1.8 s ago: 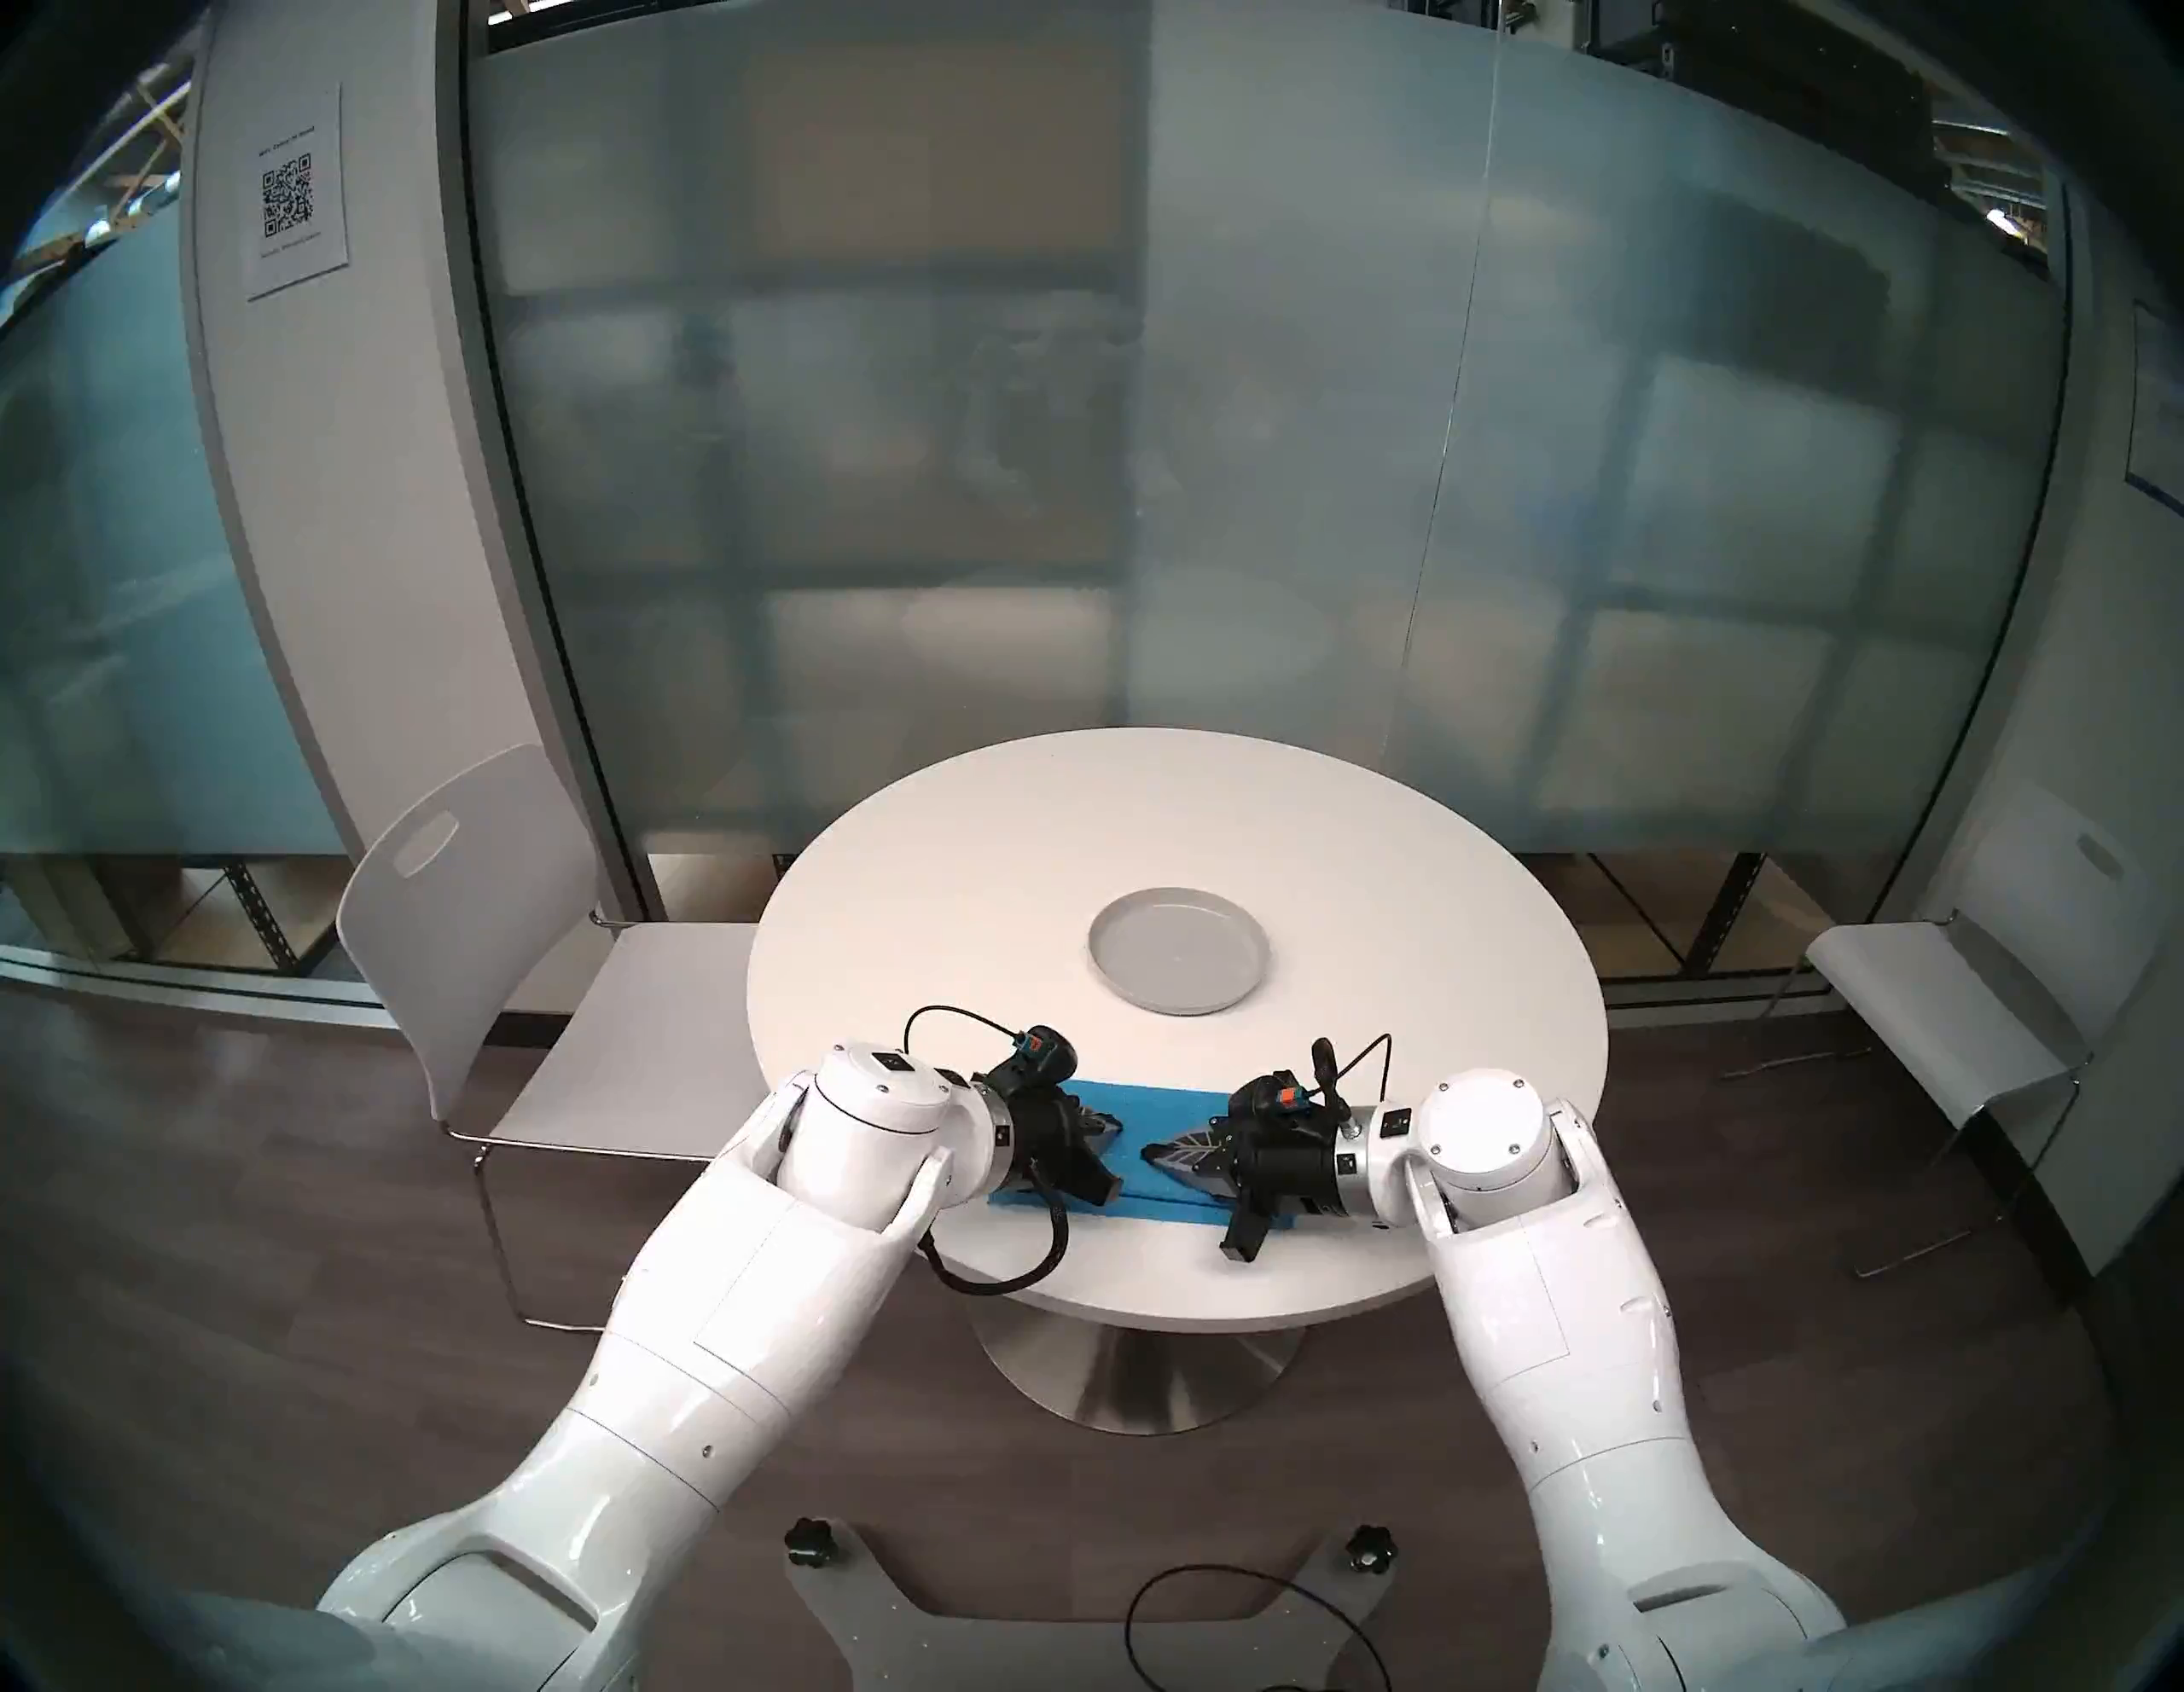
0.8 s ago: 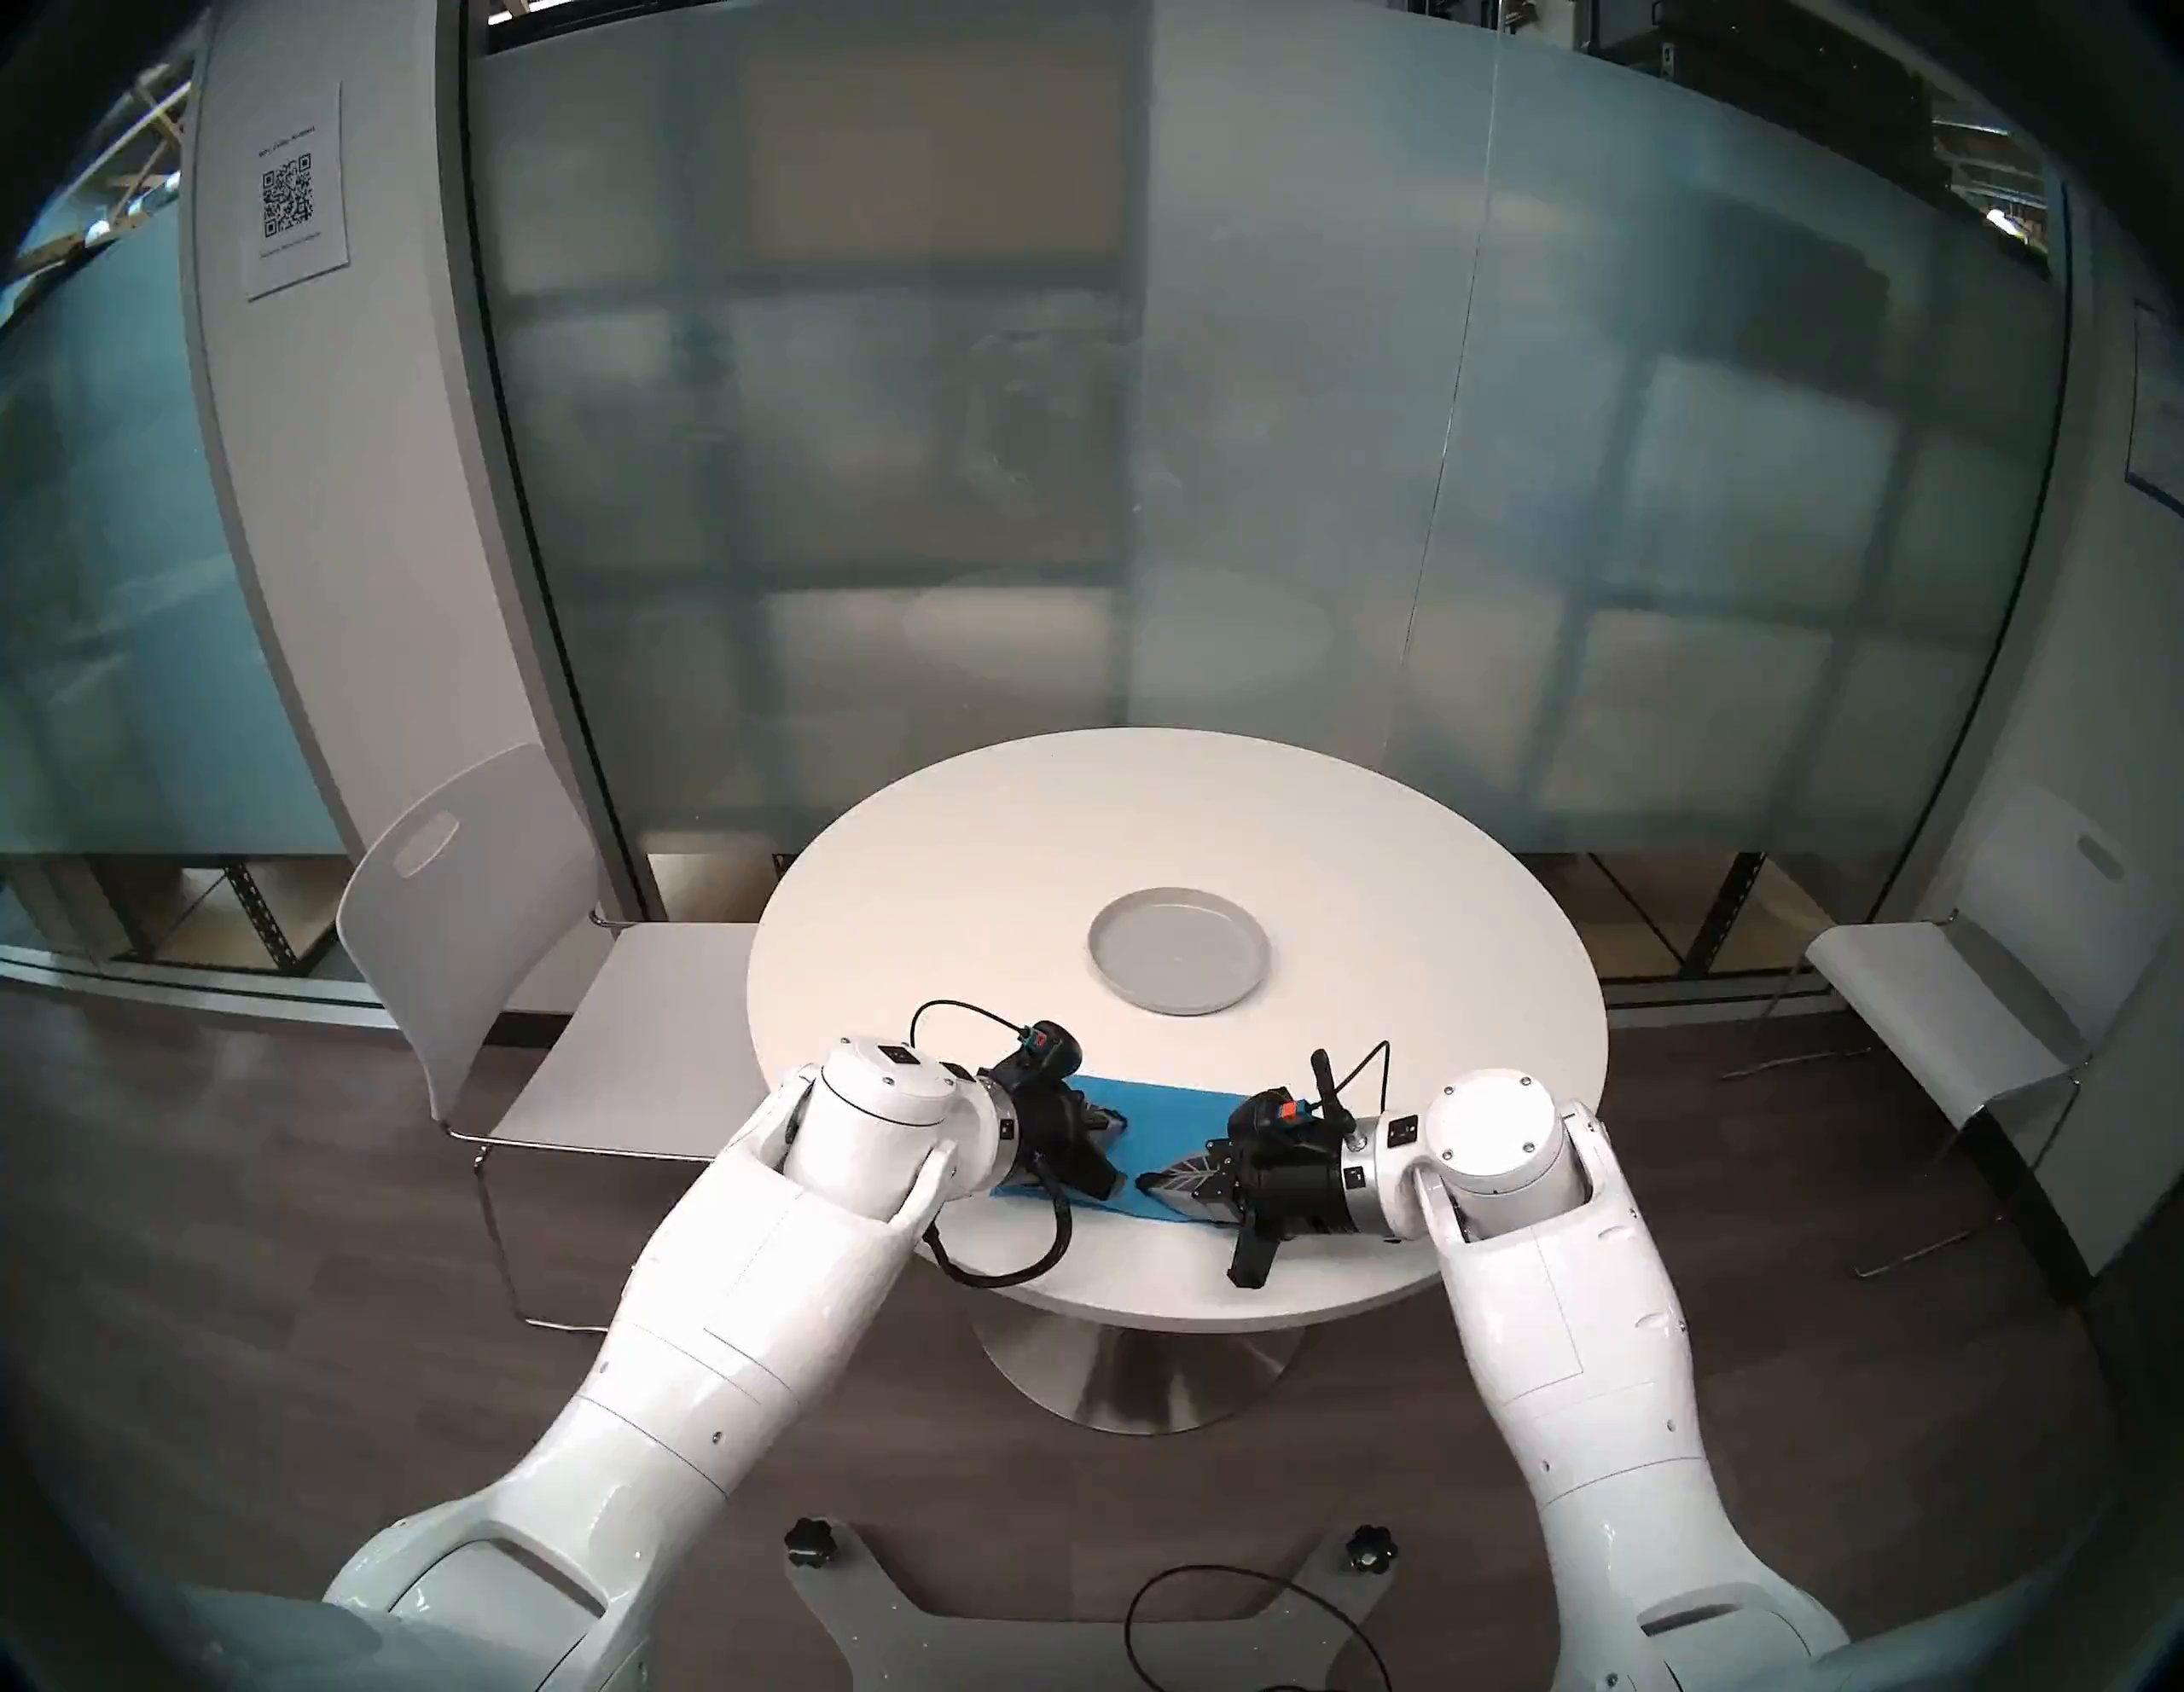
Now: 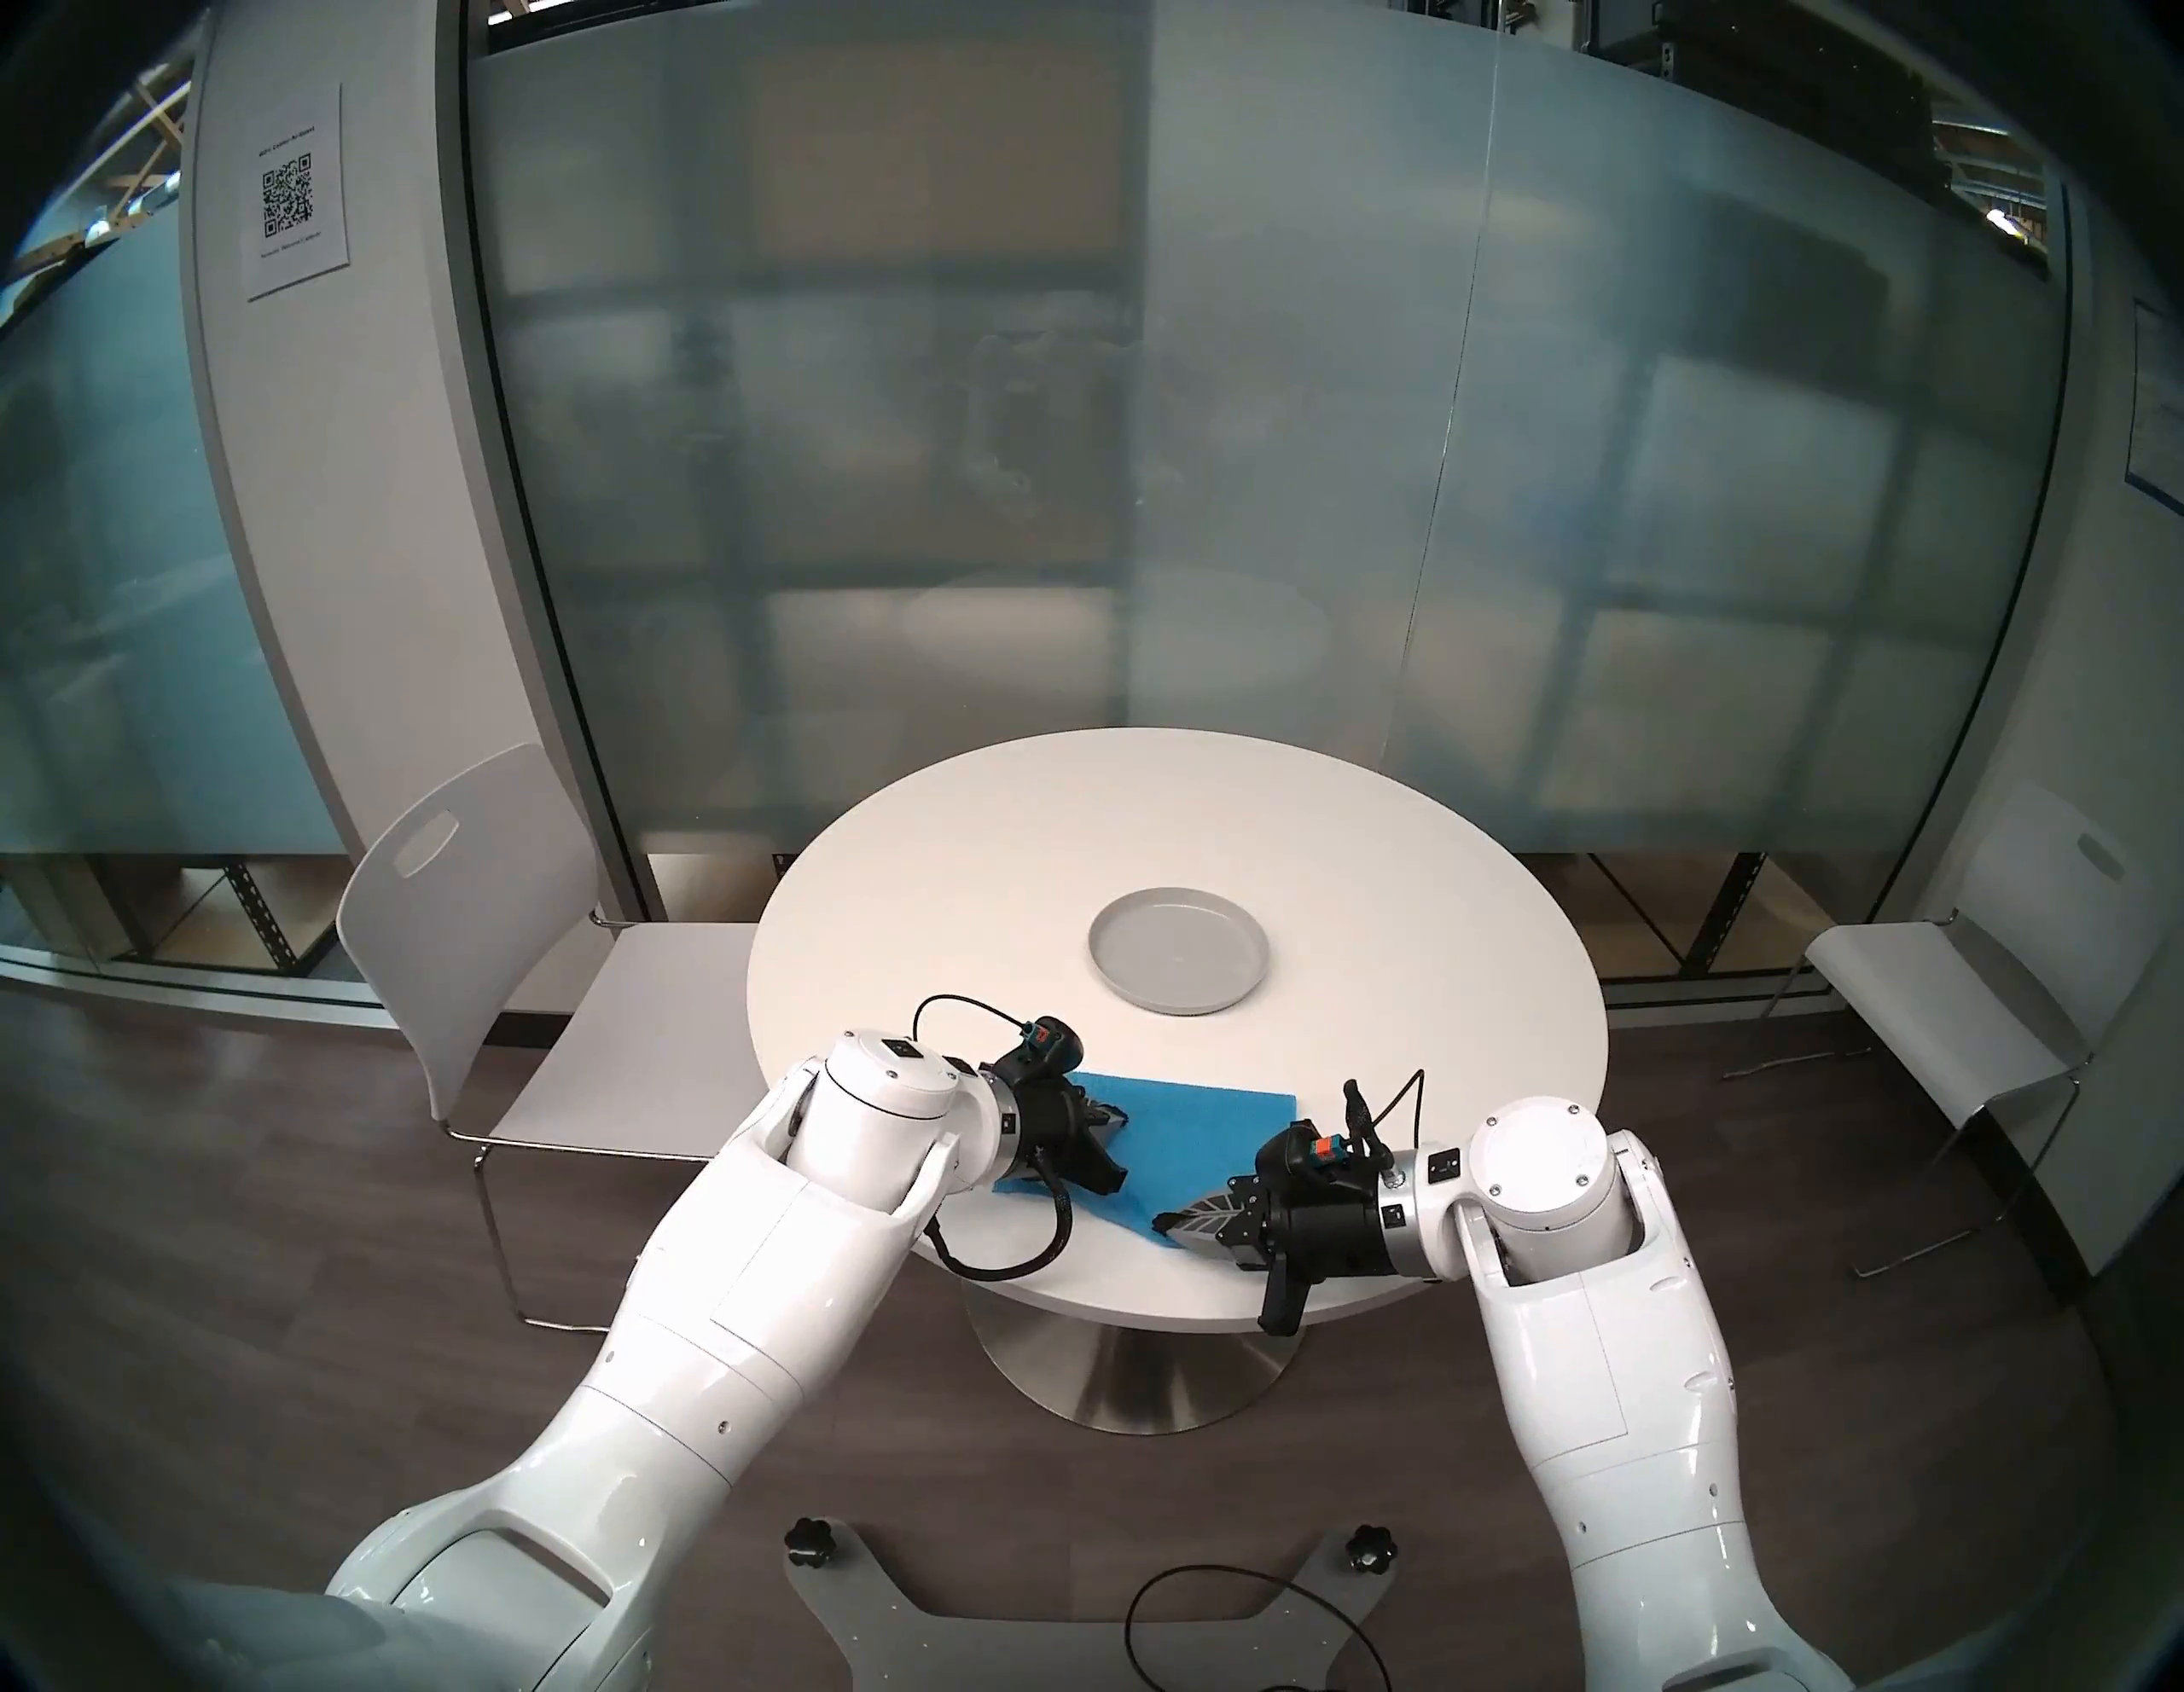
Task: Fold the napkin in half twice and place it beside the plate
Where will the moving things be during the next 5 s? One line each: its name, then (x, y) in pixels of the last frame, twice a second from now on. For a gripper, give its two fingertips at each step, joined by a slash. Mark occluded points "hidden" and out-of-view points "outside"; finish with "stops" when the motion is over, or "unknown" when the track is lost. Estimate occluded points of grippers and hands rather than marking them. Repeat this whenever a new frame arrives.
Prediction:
robot's right gripper: (1166, 1222)/(1164, 1226) (1171, 1215)/(1170, 1218) (1121, 1201)/(1120, 1204) (1084, 1191)/(1083, 1194) (1074, 1207)/(1073, 1210) (1076, 1232)/(1075, 1236) (1076, 1231)/(1075, 1234) (1124, 1206)/(1123, 1210) (1192, 1158)/(1191, 1161) (1262, 1116)/(1260, 1120) (1290, 1128)/(1283, 1141)

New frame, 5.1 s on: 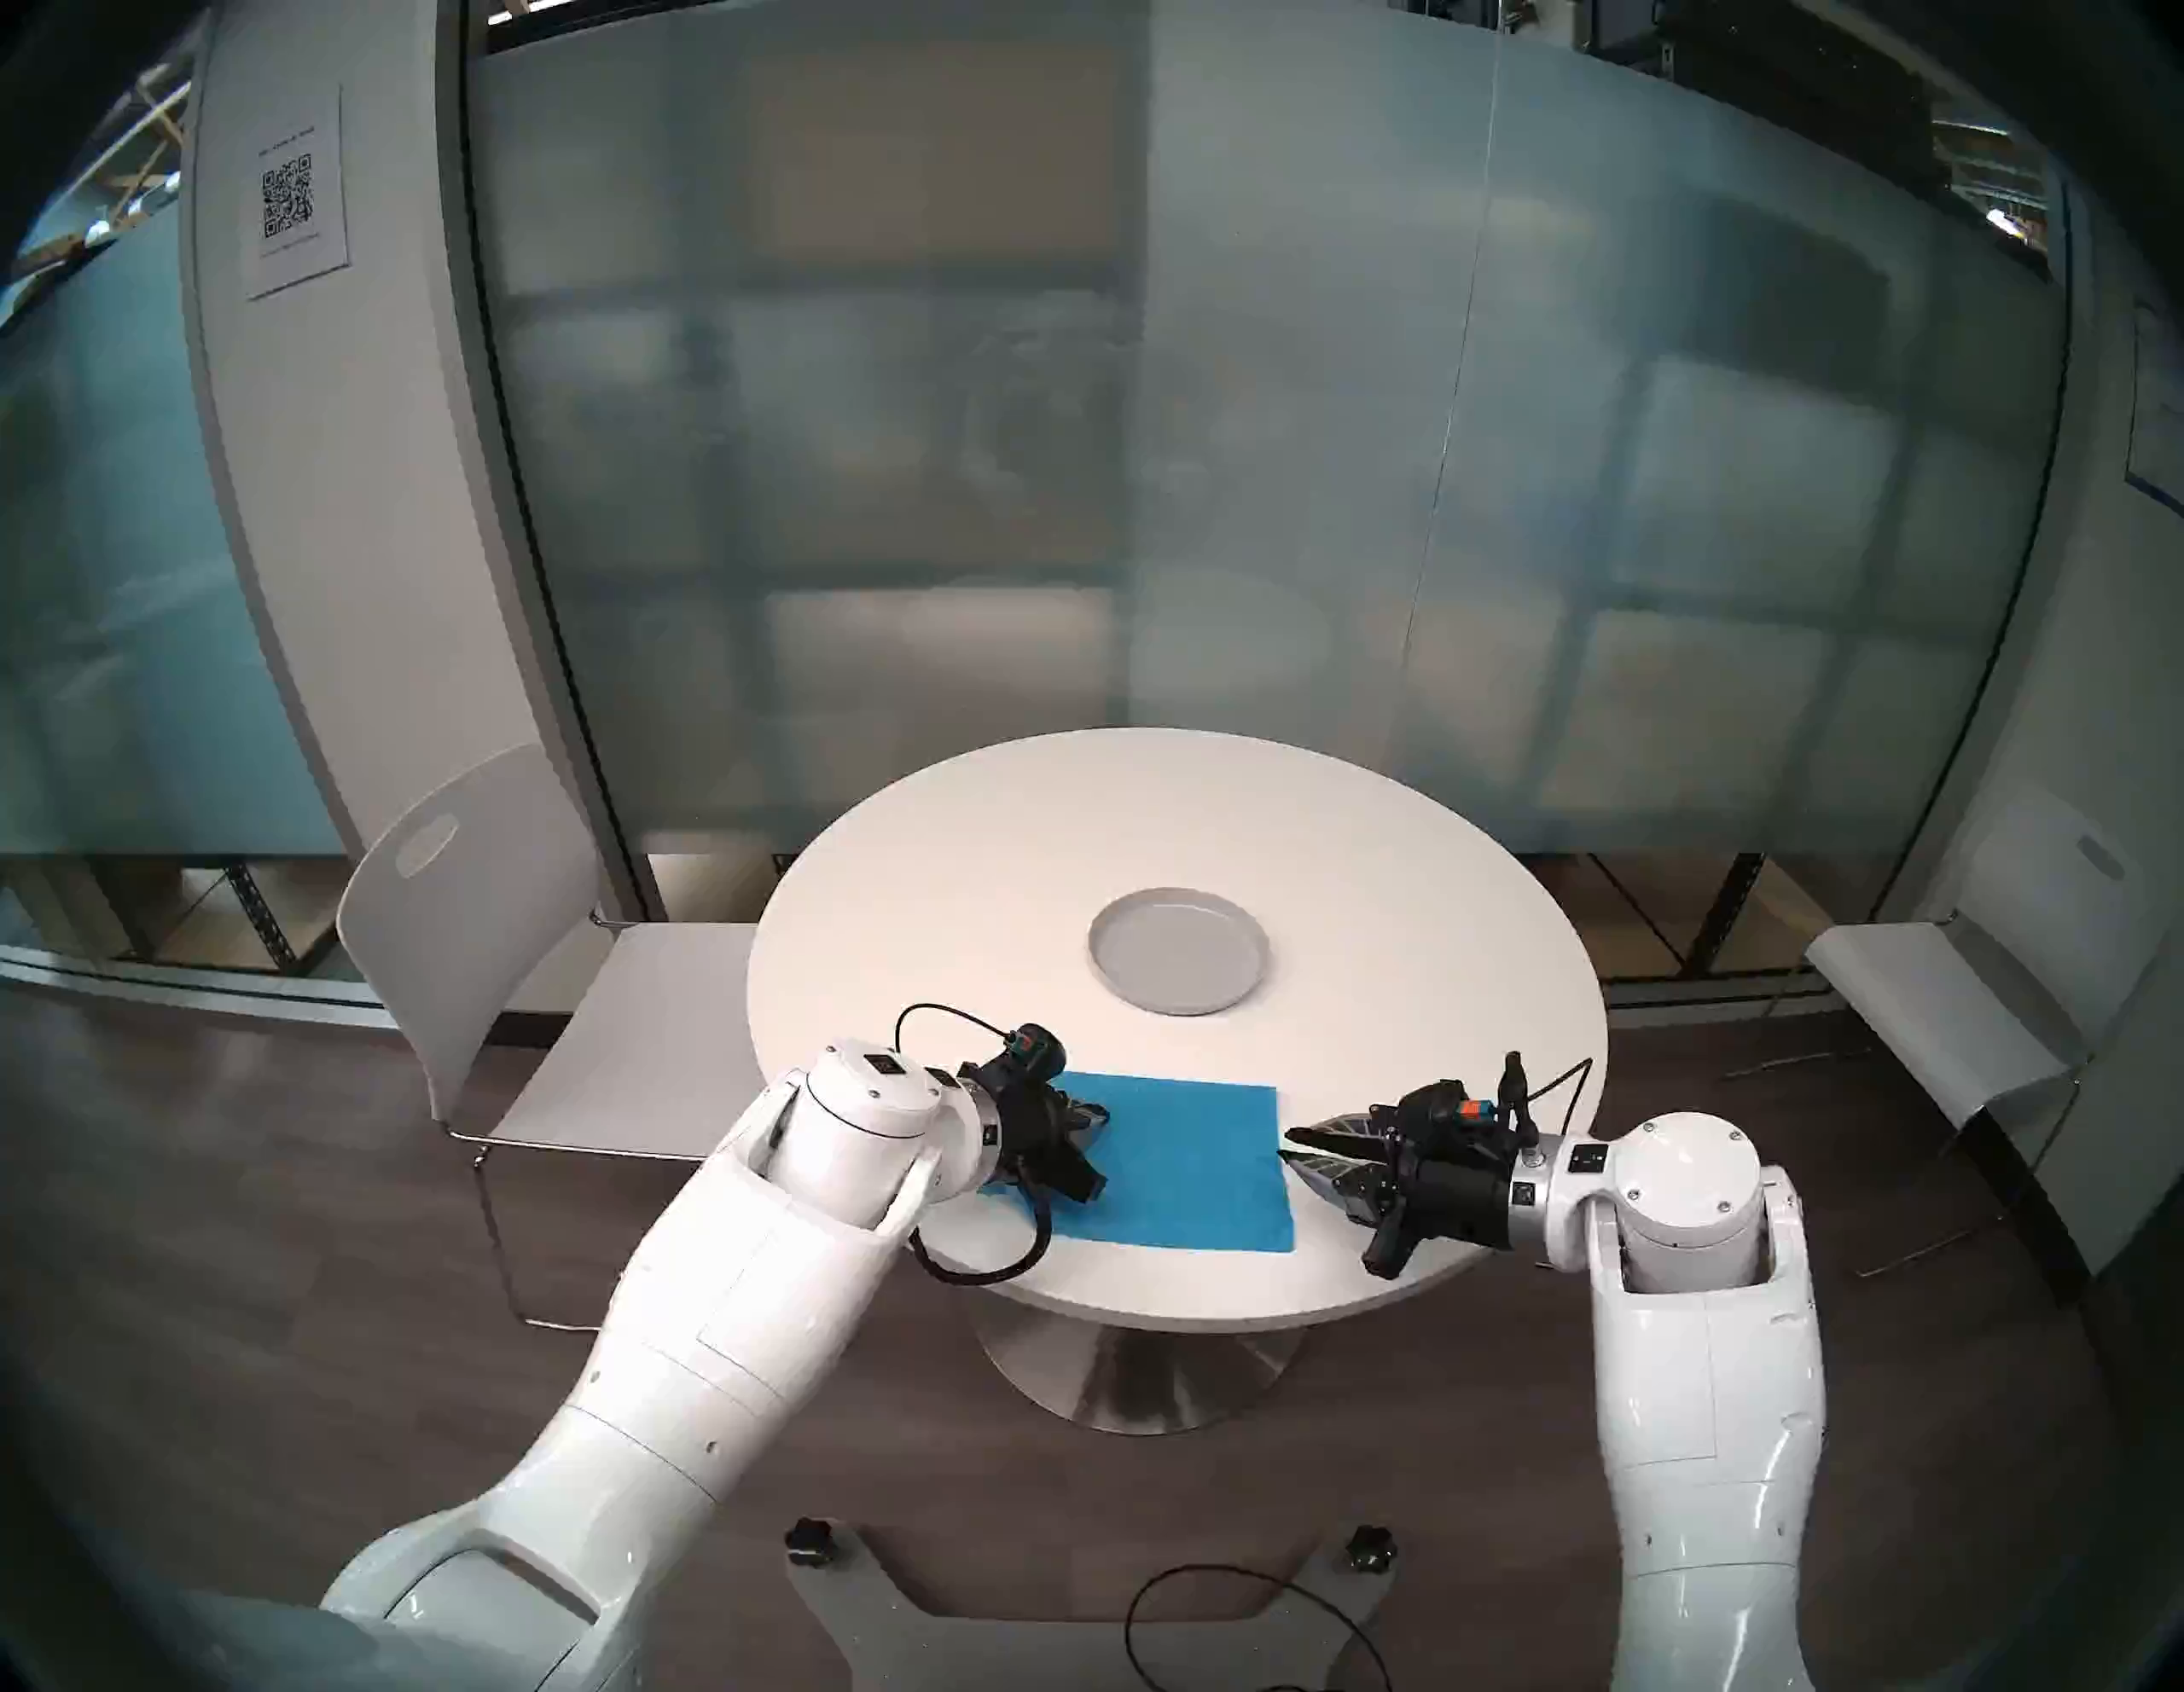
robot's right gripper: (1296, 1133)/(1283, 1156) (1319, 1125)/(1287, 1180) (1317, 1135)/(1289, 1184) (1306, 1143)/(1282, 1183) (1277, 1141)/(1253, 1182) (1273, 1151)/(1249, 1192) (1263, 1148)/(1247, 1177) (1256, 1154)/(1248, 1170) (1251, 1156)/(1250, 1159) (1253, 1122)/(1251, 1125) (1235, 1136)/(1233, 1139)

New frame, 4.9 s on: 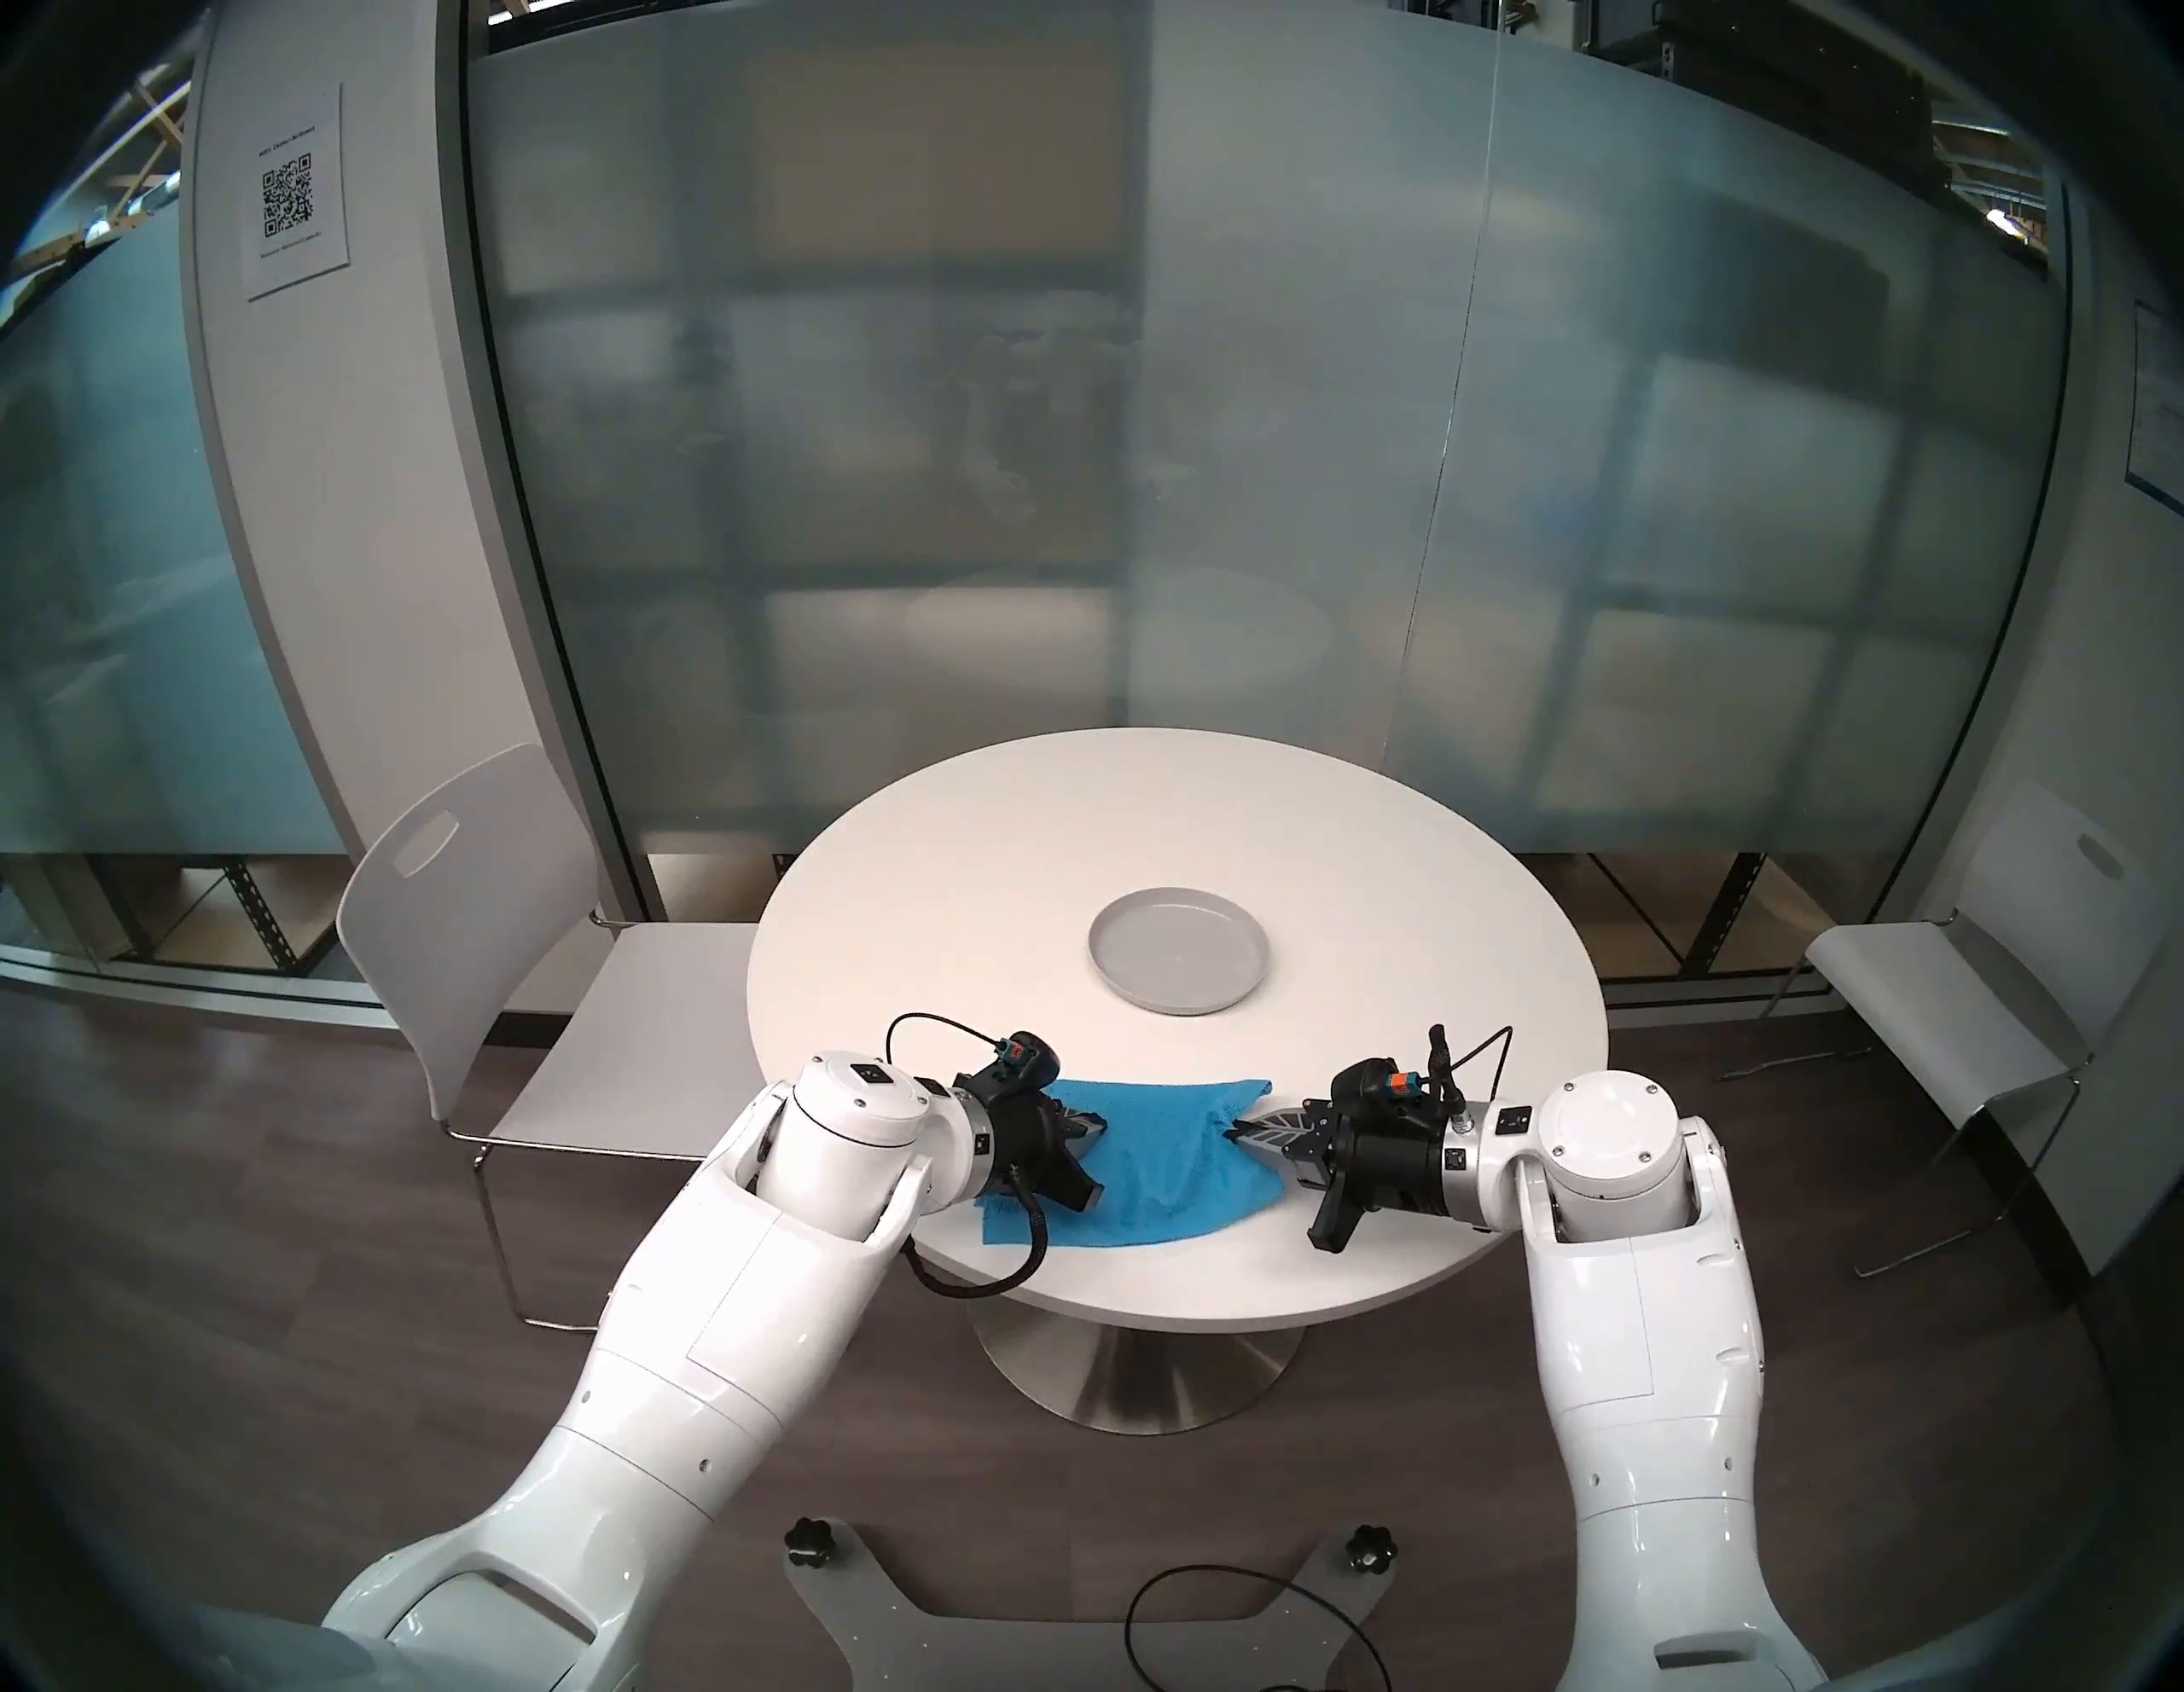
robot's right gripper: (1236, 1130)/(1235, 1133) (1216, 1147)/(1215, 1150) (1233, 1131)/(1232, 1134) (1260, 1140)/(1259, 1144) (1265, 1174)/(1263, 1177) (1267, 1181)/(1265, 1184) (1273, 1182)/(1271, 1185) (1273, 1176)/(1271, 1179) (1289, 1145)/(1275, 1170) (1311, 1129)/(1281, 1187) (1337, 1106)/(1304, 1171)

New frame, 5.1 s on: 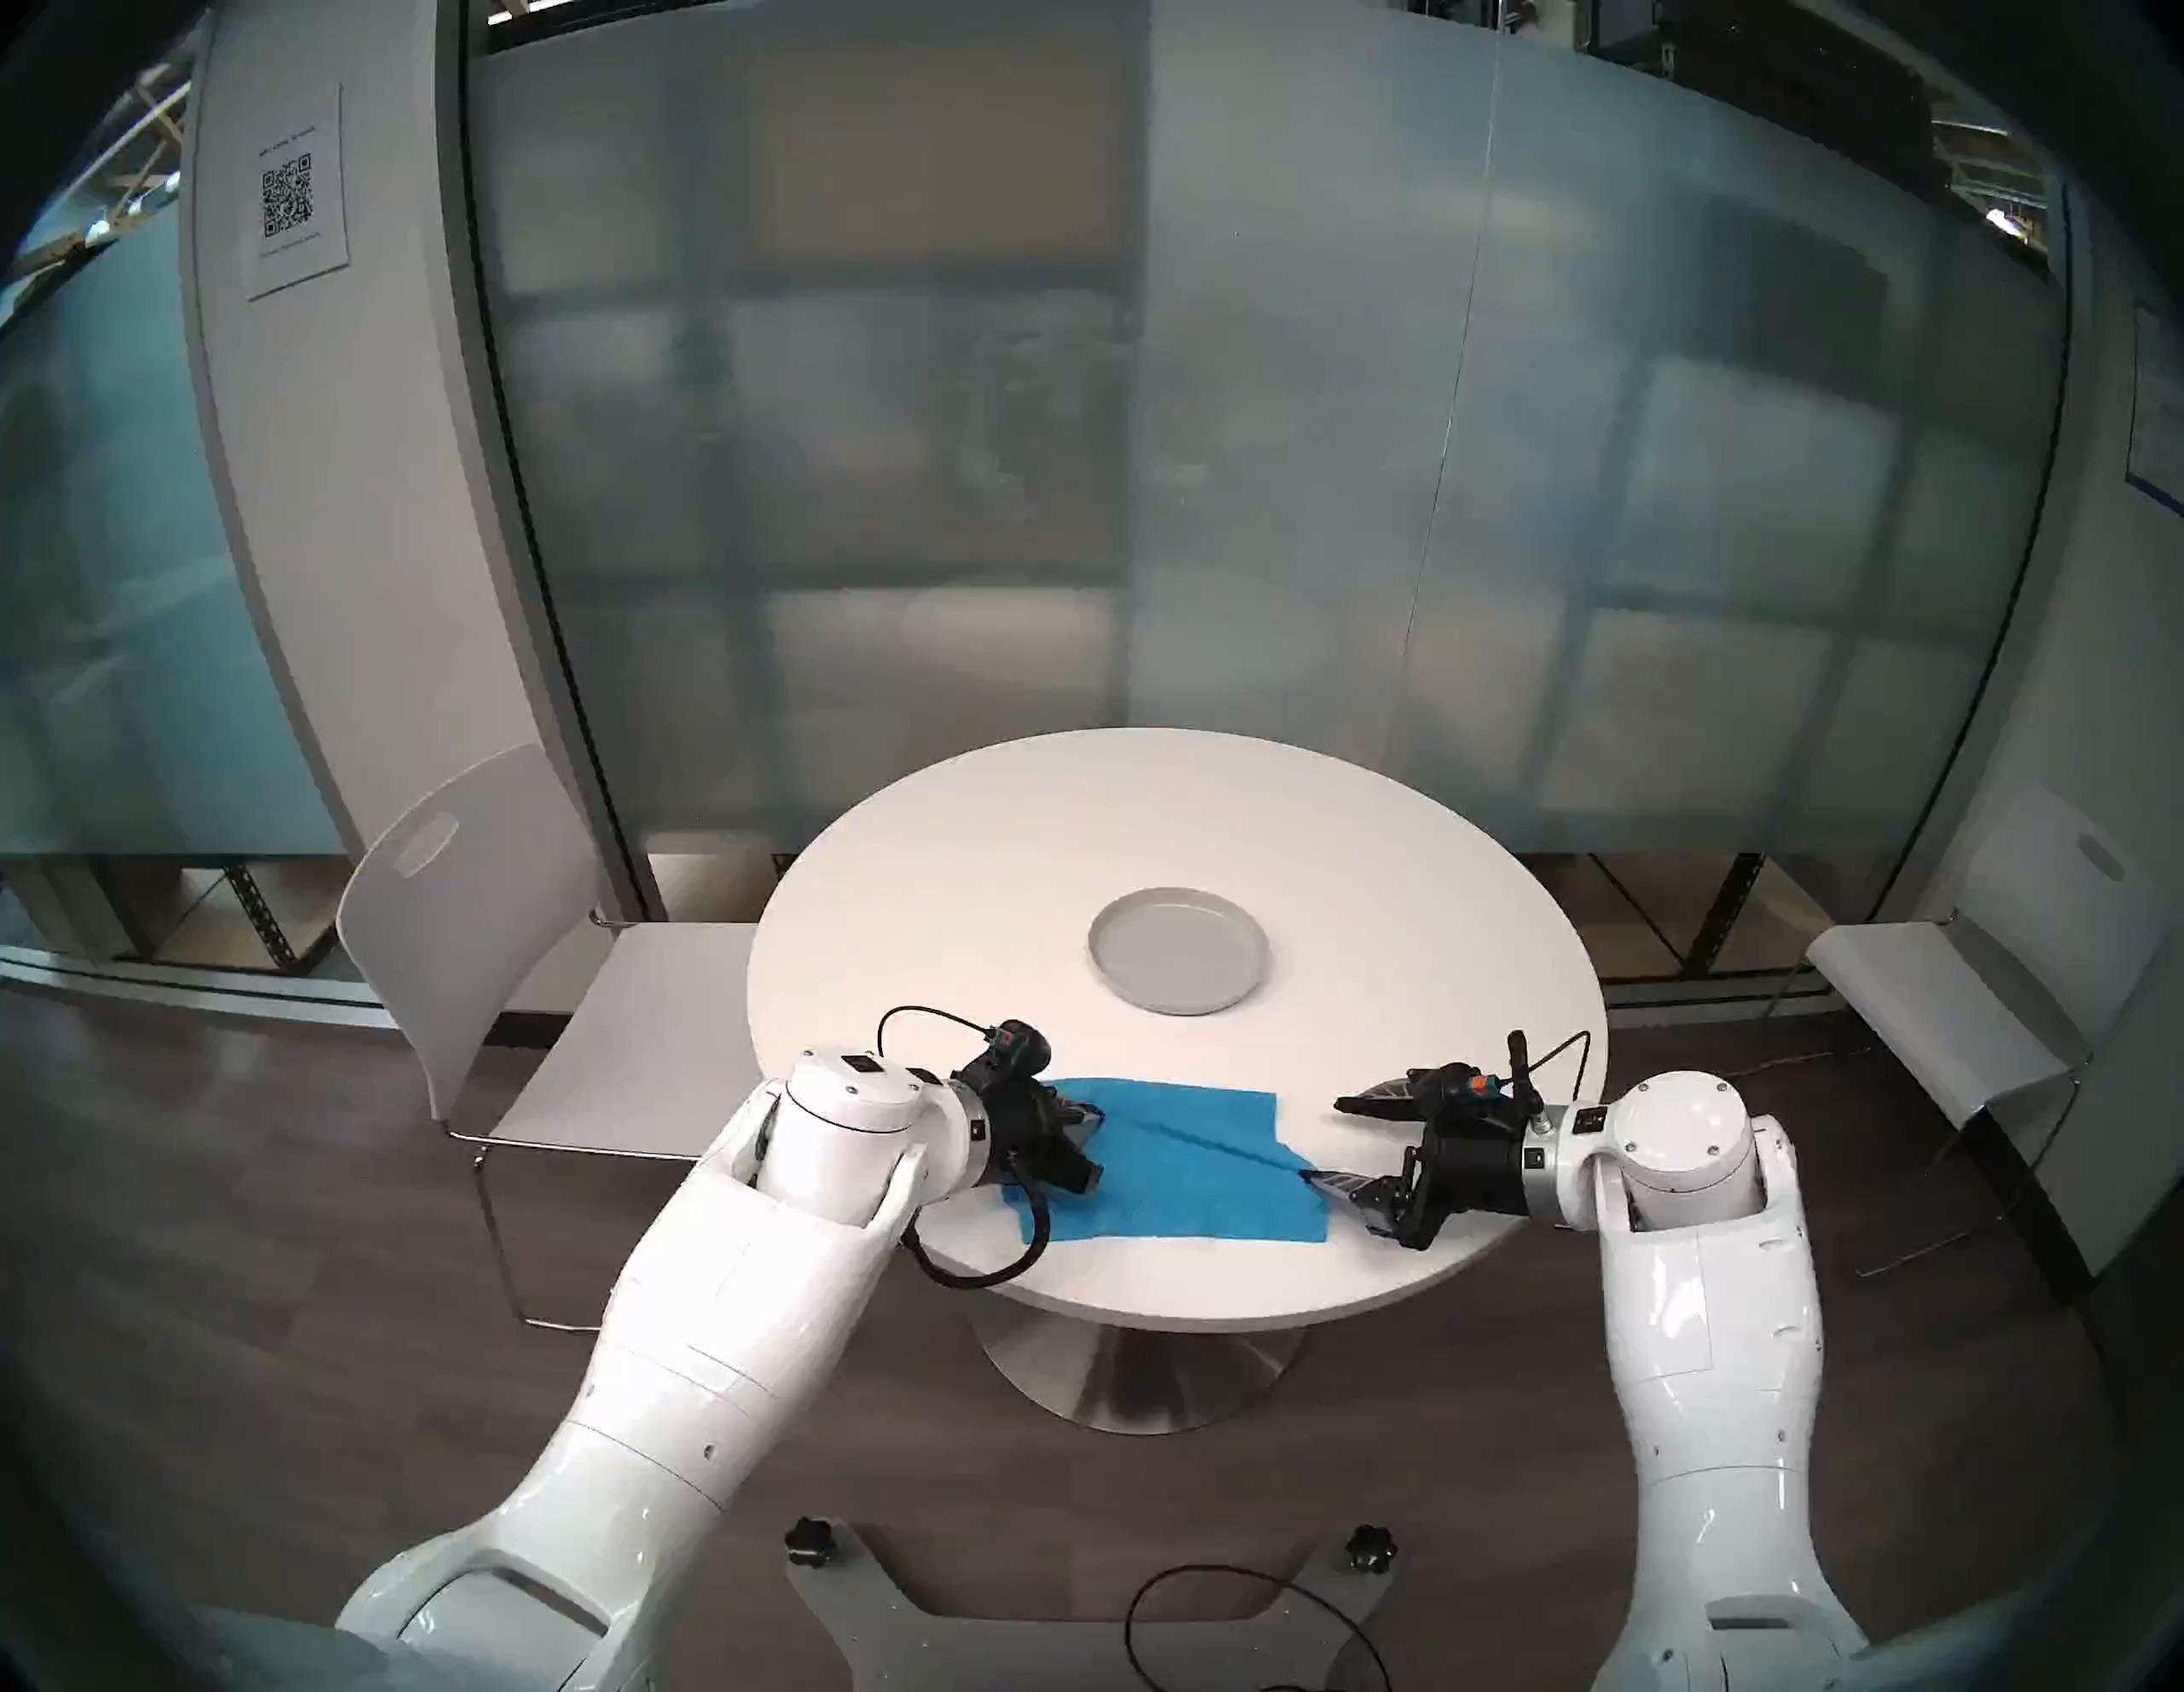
robot's right gripper: (1340, 1107)/(1306, 1172) (1355, 1119)/(1322, 1184) (1334, 1092)/(1297, 1160) (1301, 1075)/(1263, 1147) (1315, 1072)/(1273, 1139) (1295, 1074)/(1264, 1118) (1275, 1067)/(1241, 1115) (1259, 1078)/(1242, 1104) (1245, 1070)/(1237, 1083) (1239, 1053)/(1233, 1064) (1207, 1085)/(1201, 1096)

